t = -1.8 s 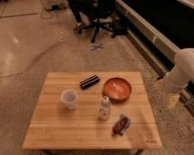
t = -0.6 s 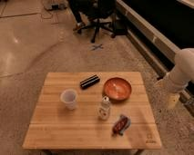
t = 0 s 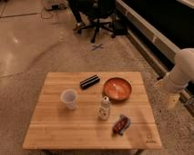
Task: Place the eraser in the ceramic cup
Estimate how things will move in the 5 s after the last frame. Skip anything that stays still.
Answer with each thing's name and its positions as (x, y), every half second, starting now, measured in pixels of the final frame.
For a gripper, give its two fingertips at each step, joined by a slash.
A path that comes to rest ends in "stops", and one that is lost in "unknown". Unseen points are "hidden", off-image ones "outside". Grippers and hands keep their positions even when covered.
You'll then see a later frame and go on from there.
robot's right gripper: (165, 106)/(153, 86) (165, 106)/(152, 86) (148, 99)/(137, 81) (134, 92)/(124, 75) (123, 88)/(112, 73) (110, 87)/(100, 74) (99, 86)/(88, 73) (93, 87)/(83, 76) (91, 88)/(80, 77) (89, 88)/(78, 78) (87, 86)/(80, 80)

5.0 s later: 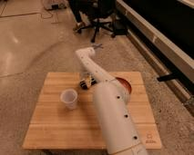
black eraser with white stripes: (89, 82) (90, 81) (93, 79) (93, 77) (88, 80) (87, 80) (86, 80) (85, 81) (76, 84) (68, 88) (62, 94)
robot's right gripper: (87, 86)/(80, 80) (85, 82)/(84, 81) (89, 78)/(88, 77) (88, 78)/(87, 78) (82, 80)/(81, 79) (81, 80)/(80, 79) (81, 80)/(80, 79) (79, 80)/(78, 79) (73, 83)/(72, 82) (62, 88)/(61, 87) (57, 93)/(55, 93)

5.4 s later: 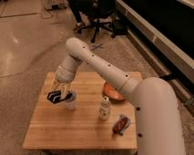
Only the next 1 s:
robot's right gripper: (56, 97)/(52, 94) (63, 101)/(48, 91) (67, 101)/(48, 88)

